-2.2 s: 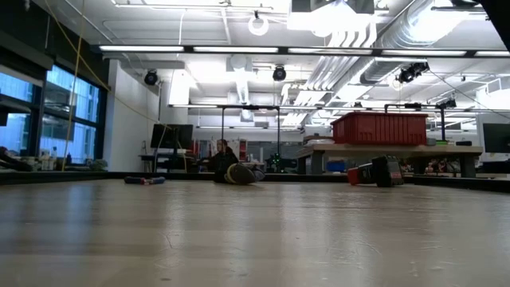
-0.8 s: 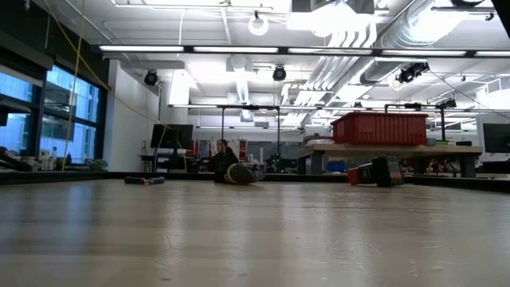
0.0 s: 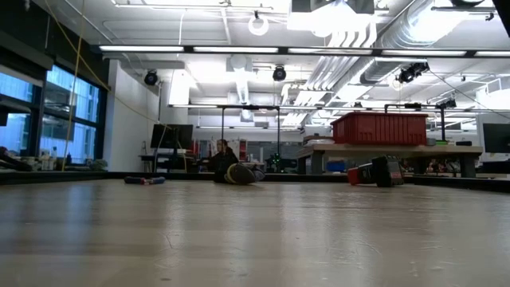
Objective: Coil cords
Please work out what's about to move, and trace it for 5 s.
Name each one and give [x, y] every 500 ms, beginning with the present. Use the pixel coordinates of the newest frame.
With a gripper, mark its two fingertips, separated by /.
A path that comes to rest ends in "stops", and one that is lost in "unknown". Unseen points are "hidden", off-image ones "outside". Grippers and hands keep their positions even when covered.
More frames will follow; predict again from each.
spool of blue cord: hidden hidden hidden hidden hidden hidden hidden hidden hidden [160, 84] [155, 120]
robot's left gripper: outside outside outside outside outside outside outside outside [186, 0]/[186, 0] [164, 65]/[164, 65] [167, 96]/[167, 96]
robot's right gripper: outside outside outside outside outside outside outside outside/[230, 9] [271, 25]/[275, 34] [276, 68]/[276, 68] [280, 75]/[280, 75]

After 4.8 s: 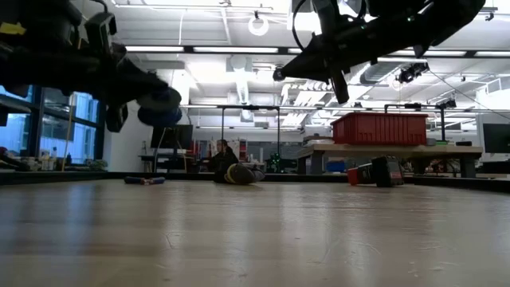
spool of blue cord: [159, 108] [149, 138] [136, 167] [142, 169] [143, 180] stops
robot's left gripper: [170, 85]/[170, 85] [165, 115]/[165, 115] [160, 146]/[162, 138] [167, 146]/[172, 129] [177, 110]/[179, 91] [184, 83]/[186, 69] [182, 92]/[183, 83] [178, 103]/[177, 94] [162, 127]/[157, 120] [146, 139]/[139, 130] [128, 159]/[118, 154]
robot's right gripper: [280, 75]/[280, 75] [280, 75]/[280, 75] [280, 76]/[280, 76] [279, 77]/[279, 77] [287, 51]/[287, 51] [308, 67]/[308, 67] [330, 91]/[330, 91] [334, 108]/[334, 108] [358, 146]/[358, 146] [361, 152]/[361, 152] [367, 161]/[367, 161]

